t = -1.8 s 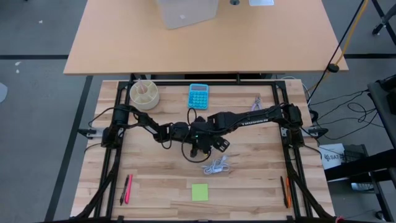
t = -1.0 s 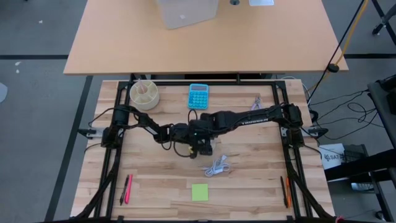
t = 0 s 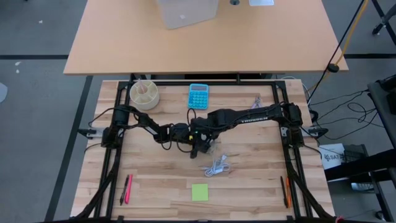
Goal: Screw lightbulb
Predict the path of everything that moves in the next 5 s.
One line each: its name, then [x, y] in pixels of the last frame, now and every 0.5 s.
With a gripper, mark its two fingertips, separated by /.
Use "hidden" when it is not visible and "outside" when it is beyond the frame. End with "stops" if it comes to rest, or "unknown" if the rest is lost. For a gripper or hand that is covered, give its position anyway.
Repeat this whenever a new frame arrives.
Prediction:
robot's right gripper: [202, 143]/[209, 132] [206, 141]/[208, 131] [208, 141]/[203, 131] [209, 139]/[201, 131] [207, 145]/[200, 131] [206, 145]/[206, 130] [202, 147]/[209, 134] [202, 144]/[210, 133] [206, 141]/[208, 131] [207, 141]/[201, 131] [204, 147]/[199, 133]

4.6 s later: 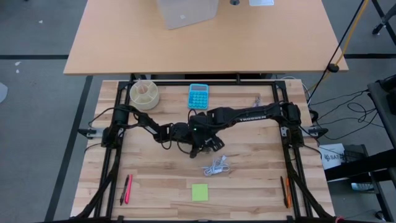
robot's right gripper: [206, 142]/[199, 132] [204, 149]/[199, 134] [203, 152]/[204, 136] [201, 149]/[208, 135] [203, 144]/[212, 132] [205, 143]/[210, 133] [207, 142]/[205, 131] [208, 140]/[201, 131] [205, 147]/[202, 133] [204, 149]/[206, 134] [202, 146]/[211, 135]

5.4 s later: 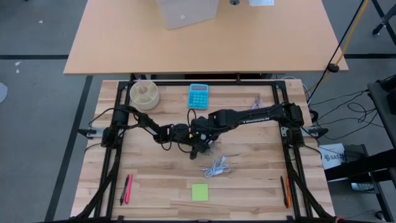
robot's right gripper: [201, 144]/[210, 134] [204, 142]/[208, 132] [207, 142]/[203, 131] [206, 140]/[200, 129] [205, 143]/[208, 129] [201, 143]/[210, 132] [202, 141]/[208, 133] [205, 140]/[205, 130] [207, 140]/[200, 130] [202, 145]/[202, 130] [201, 145]/[210, 133]

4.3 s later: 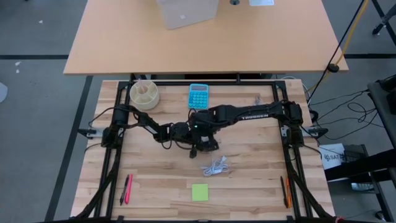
robot's right gripper: [203, 143]/[199, 129] [202, 146]/[206, 132] [200, 145]/[208, 134] [203, 143]/[207, 134] [208, 143]/[204, 133] [206, 139]/[200, 129] [203, 145]/[203, 131] [200, 143]/[206, 130] [200, 142]/[207, 131] [202, 142]/[205, 133] [206, 143]/[202, 132]

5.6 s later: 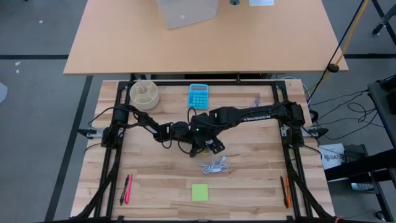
robot's right gripper: [206, 143]/[200, 131] [200, 144]/[200, 130] [202, 143]/[208, 131] [202, 140]/[208, 130] [205, 142]/[204, 131] [207, 141]/[200, 131] [203, 145]/[201, 130] [200, 144]/[205, 130] [202, 143]/[208, 131] [204, 141]/[205, 130] [205, 142]/[200, 131]

